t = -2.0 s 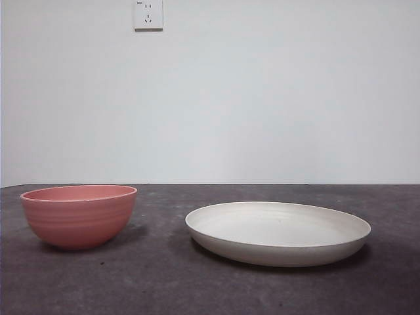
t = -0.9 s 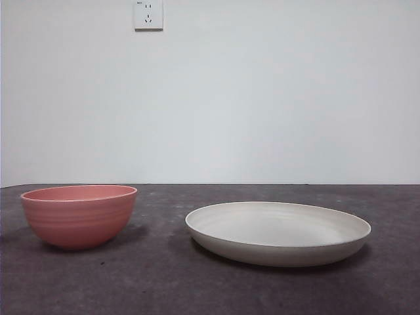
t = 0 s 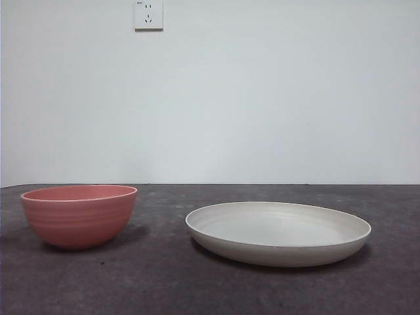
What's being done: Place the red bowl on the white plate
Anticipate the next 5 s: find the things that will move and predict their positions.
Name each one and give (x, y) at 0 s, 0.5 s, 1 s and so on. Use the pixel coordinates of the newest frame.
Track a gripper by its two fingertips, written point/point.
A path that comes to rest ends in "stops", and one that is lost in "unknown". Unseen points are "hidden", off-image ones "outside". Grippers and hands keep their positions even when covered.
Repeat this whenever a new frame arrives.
red bowl: (79, 217) (79, 217) (79, 217) (79, 217) (79, 217) (79, 217) (77, 216) (104, 192) (168, 142) (251, 143) (277, 197)
left gripper: outside outside outside (0, 93)/(50, 71) (0, 184)/(55, 166) (6, 231)/(55, 216) (24, 223)/(42, 216) (60, 194)/(66, 192) (124, 141)/(130, 140) (207, 141)/(212, 140) (230, 191)/(235, 189)

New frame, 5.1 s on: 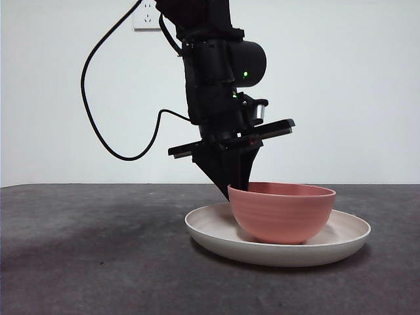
red bowl: (282, 213) (280, 213) (280, 213) (280, 213) (280, 213) (280, 213) (280, 213) (280, 213) (280, 213) (276, 199) (243, 188)
white plate: (278, 234) (278, 234) (278, 234) (278, 234) (278, 234) (278, 234) (278, 234) (278, 234) (278, 234) (272, 219) (236, 209)
left gripper: (234, 206)/(239, 205) (215, 204)/(259, 198) (174, 35)/(234, 1) outside (55, 21)/(89, 0) (54, 15)/(89, 0) outside outside outside outside outside
right gripper: outside outside outside outside outside outside (339, 82)/(385, 147) (329, 149)/(369, 198) (330, 197)/(366, 231) (329, 209)/(350, 226) (303, 209)/(309, 214)

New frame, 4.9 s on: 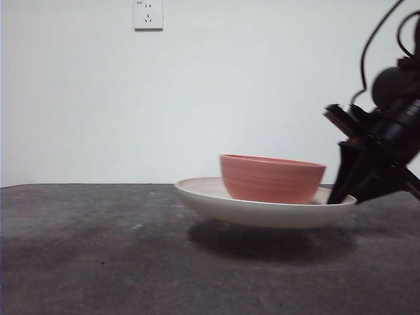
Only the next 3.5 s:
red bowl: (272, 184) (174, 199) (184, 220) stops
white plate: (265, 203) (165, 224) (174, 245) stops
right gripper: (327, 206)/(333, 212) (243, 216)/(251, 221) (240, 215)/(273, 233) (293, 90)/(336, 124) (323, 3)/(383, 56) outside outside outside

